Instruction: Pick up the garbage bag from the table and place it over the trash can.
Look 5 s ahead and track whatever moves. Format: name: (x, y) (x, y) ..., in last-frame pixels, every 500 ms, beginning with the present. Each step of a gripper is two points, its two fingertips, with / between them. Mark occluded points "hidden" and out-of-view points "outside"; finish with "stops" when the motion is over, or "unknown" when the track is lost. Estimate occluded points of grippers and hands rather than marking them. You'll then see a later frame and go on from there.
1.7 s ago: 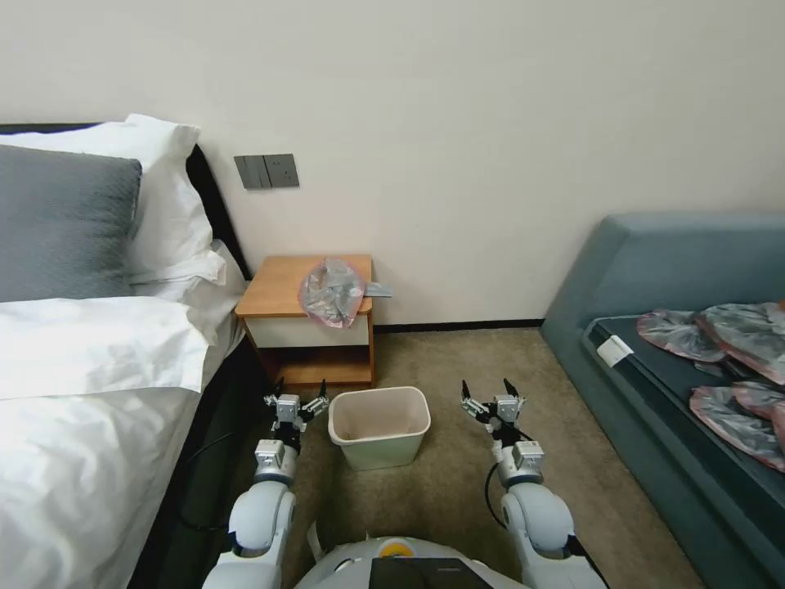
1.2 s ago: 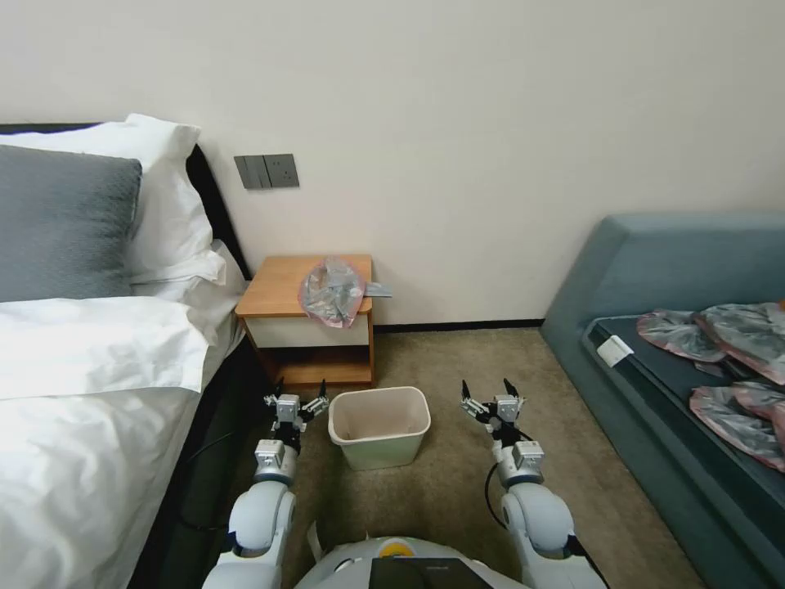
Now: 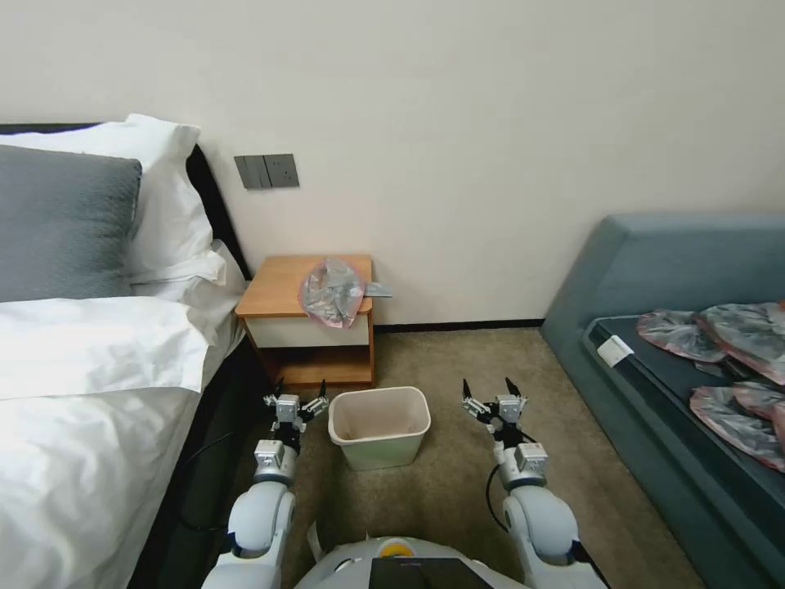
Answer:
robot's left gripper: (283, 377)/(324, 379) (246, 354)/(299, 353) (231, 353)/(288, 352) (233, 356)/(289, 353) (231, 366)/(287, 363) (231, 367)/(287, 365) (226, 369)/(283, 365) (225, 377)/(282, 372) (225, 381)/(282, 376) (227, 376)/(283, 371) (226, 374)/(282, 369)
robot's right gripper: (507, 379)/(465, 380) (546, 366)/(490, 364) (526, 366)/(478, 361) (506, 350)/(468, 342) (485, 338)/(454, 329) (443, 320)/(419, 308) (408, 315)/(394, 295) (395, 305)/(387, 281) (391, 302)/(385, 278) (382, 296)/(377, 280) (375, 288)/(374, 284)

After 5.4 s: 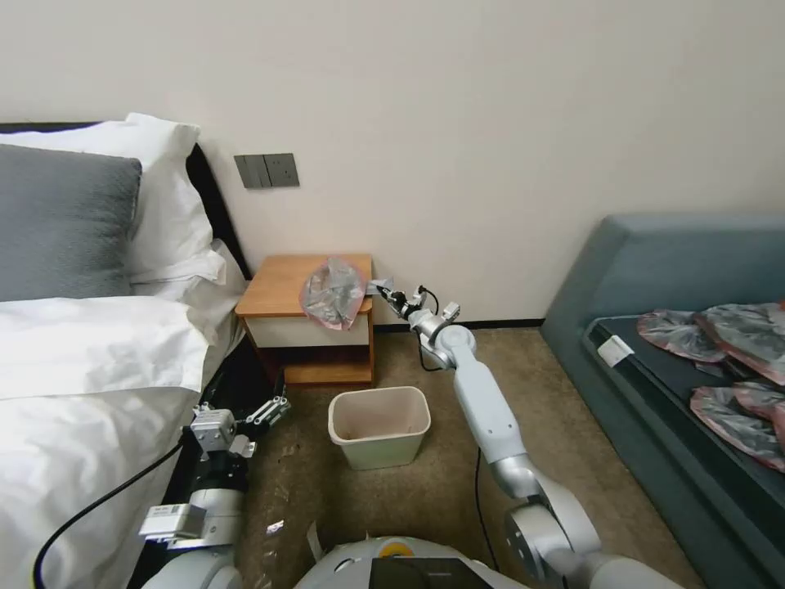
gray garbage bag with pink rim: (336, 293) (335, 320) (330, 349) (327, 380) (334, 405) (339, 416) (343, 419) stops
robot's left gripper: (226, 373)/(282, 369) (230, 369)/(287, 366) (230, 367)/(287, 364) (229, 363)/(287, 360) (229, 360)/(287, 357) (230, 359)/(288, 356) (233, 356)/(291, 354) (251, 362)/(305, 363) (291, 387)/(334, 390) (306, 405)/(340, 406) (299, 407)/(332, 407)
robot's right gripper: (377, 286)/(377, 286) (381, 315)/(381, 315) (375, 338)/(375, 338) (364, 359)/(364, 359) (375, 389)/(375, 389) (388, 403)/(385, 399) (419, 412)/(407, 396) (432, 395)/(416, 377) (444, 382)/(428, 363) stops

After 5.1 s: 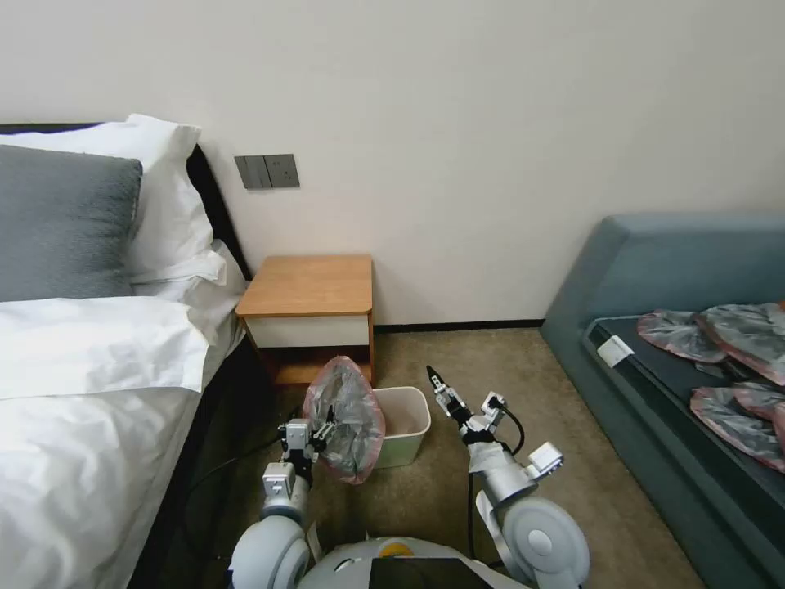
gray garbage bag with pink rim: (345, 420) (345, 420) (351, 419) (355, 419) (357, 420) (356, 419) (355, 417) (349, 412) (343, 407) (338, 403) (334, 400)
pale green trash can: (379, 426) (379, 426) (379, 426) (379, 426) (379, 426) (378, 426) (378, 426) (374, 418) (371, 410) (367, 404) (364, 399)
robot's left gripper: (299, 407)/(332, 407) (302, 406)/(331, 405) (312, 402)/(338, 402) (320, 402)/(344, 402) (321, 407)/(344, 406) (323, 408)/(345, 407) (330, 407)/(339, 407) (324, 396)/(327, 396) (315, 385)/(319, 385) (311, 380)/(315, 380) (309, 378)/(313, 377)
robot's right gripper: (447, 387)/(429, 368) (446, 389)/(428, 370) (449, 391)/(431, 371) (451, 392)/(433, 371) (452, 394)/(433, 373) (452, 394)/(433, 373) (452, 392)/(433, 372) (454, 375)/(431, 359) (425, 369)/(398, 364) (392, 375)/(364, 374) (379, 376)/(351, 373)

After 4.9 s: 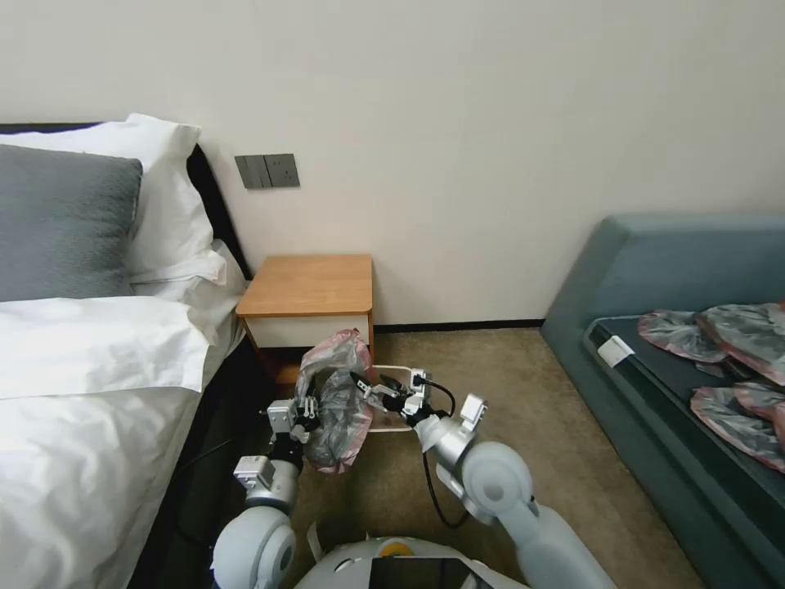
gray garbage bag with pink rim: (335, 400) (331, 399) (331, 402) (333, 404) (335, 404) (341, 396) (347, 388) (347, 387) (343, 383) (337, 378) (336, 375)
pale green trash can: (364, 399) (362, 398) (362, 398) (361, 398) (360, 397) (361, 396) (363, 394) (360, 391) (356, 387) (352, 383) (352, 380)
robot's left gripper: (309, 378)/(313, 377) (305, 377)/(309, 377) (305, 384)/(309, 383) (305, 388)/(309, 387) (302, 390)/(306, 389) (302, 389)/(306, 388) (308, 381)/(311, 381) (303, 382)/(306, 381) (299, 383)/(302, 382) (293, 374)/(296, 373) (292, 366)/(295, 365)
robot's right gripper: (380, 377)/(352, 374) (370, 376)/(342, 374) (357, 373)/(343, 374) (351, 374)/(351, 374) (362, 358)/(362, 358) (380, 332)/(380, 332) (393, 325)/(393, 325) (406, 329)/(393, 327) (412, 335)/(385, 333) (386, 378)/(355, 377) (391, 387)/(357, 389)

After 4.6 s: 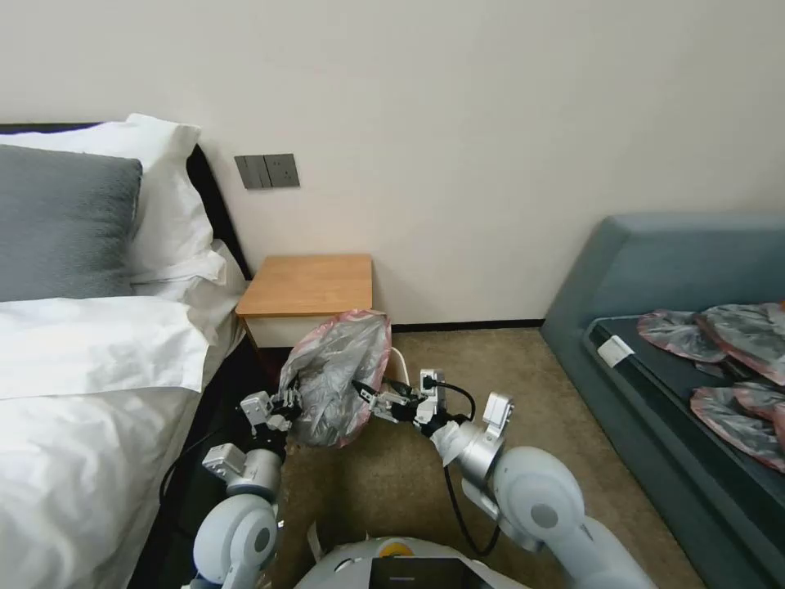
robot's left gripper: (293, 373)/(296, 372) (293, 366)/(296, 365) (294, 364)/(298, 363) (296, 367)/(299, 365) (295, 369)/(298, 367) (292, 371)/(295, 370) (287, 371)/(290, 369) stops
robot's right gripper: (387, 381)/(354, 382) (389, 386)/(356, 388) (381, 382)/(349, 385) (368, 381)/(348, 384) (359, 382)/(355, 382) (375, 373)/(375, 373) (391, 368)/(391, 368) (399, 369)/(399, 369) (407, 374)/(395, 374) (433, 377)/(403, 377) (445, 330)/(411, 332)

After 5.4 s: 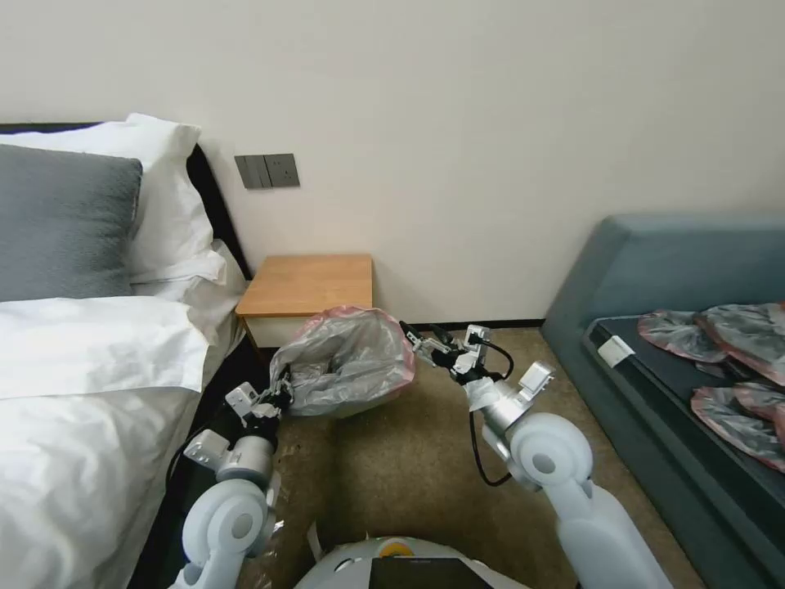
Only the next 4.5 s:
robot's left gripper: (285, 368)/(287, 366) (288, 368)/(290, 366) (291, 367)/(294, 364) (296, 366)/(298, 364) (298, 369)/(300, 367) (300, 364)/(302, 362) stops
robot's right gripper: (430, 326)/(402, 323) (428, 327)/(401, 322) (418, 324)/(397, 319) (406, 320)/(401, 318) (408, 318)/(408, 318) (412, 325)/(412, 325) (413, 334)/(412, 334) (415, 336)/(415, 336) (420, 334)/(413, 333) (434, 339)/(413, 335)

